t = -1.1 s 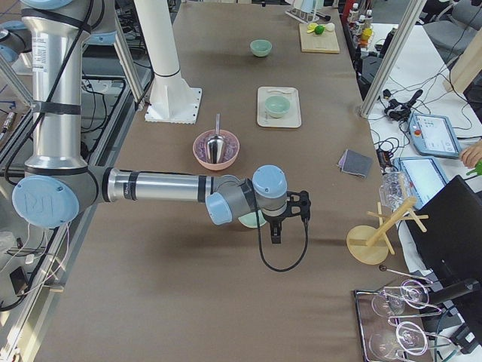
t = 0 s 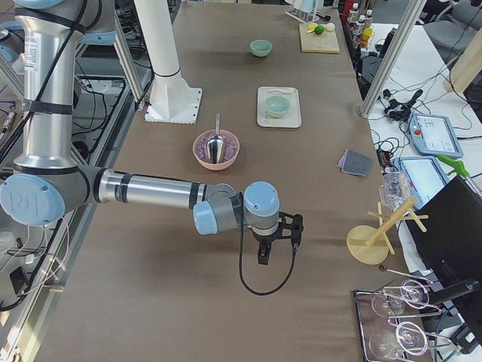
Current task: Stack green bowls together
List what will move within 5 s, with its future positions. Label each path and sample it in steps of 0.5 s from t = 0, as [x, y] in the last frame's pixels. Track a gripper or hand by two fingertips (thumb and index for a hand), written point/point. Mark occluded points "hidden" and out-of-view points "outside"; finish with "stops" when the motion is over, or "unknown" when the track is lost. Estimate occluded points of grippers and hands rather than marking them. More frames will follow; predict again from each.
light green bowl: hidden hidden hidden hidden [252, 216] [252, 216] [255, 212] [272, 186] [289, 161] [292, 135] [294, 110]
robot's left gripper: outside/[259, 1] outside/[259, 1] outside/[259, 1] outside/[261, 1] outside/[261, 3] outside/[261, 3] outside/[261, 3] outside/[262, 4] [264, 16]/[265, 21] [262, 35]/[263, 41] [259, 44]/[259, 46]
robot's right gripper: [270, 232]/[266, 258] [270, 231]/[267, 257] [267, 225]/[265, 251] [261, 222]/[261, 247] [257, 219]/[258, 241] [256, 217]/[256, 237] [258, 220]/[258, 231] [265, 210]/[265, 210] [285, 172]/[284, 173] [290, 136]/[289, 137] [288, 117]/[287, 118]

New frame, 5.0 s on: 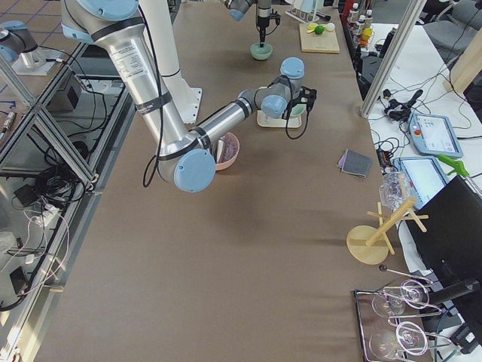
light green bowl: [294, 109] [287, 106] [281, 103] [278, 101] hidden hidden hidden [277, 103] stops
light green bowl: [261, 51] [270, 55] [278, 58] [281, 65] [279, 76] [277, 87] [276, 96] stops
human hand: outside outside outside outside outside outside [470, 172]/[464, 165] [470, 173]/[463, 165] [469, 171]/[462, 163] [466, 167]/[458, 160] [463, 163]/[455, 156]
robot's left gripper: [259, 44]/[259, 46] [267, 51]/[267, 51] [275, 53]/[275, 53] [277, 54]/[277, 54] [277, 64]/[277, 64] [274, 83]/[274, 83] [275, 88]/[276, 89] [280, 73]/[283, 78] [283, 35]/[282, 43] [273, 5]/[269, 12] outside/[262, 4]
robot's right gripper: [287, 116]/[287, 117] [279, 106]/[279, 107] [275, 104]/[275, 104] [275, 103]/[275, 104] [285, 99]/[280, 114] [295, 116]/[291, 133] [296, 118]/[292, 136] [298, 126]/[294, 144] [299, 166]/[300, 186] [298, 209]/[304, 233] [294, 226]/[301, 251]

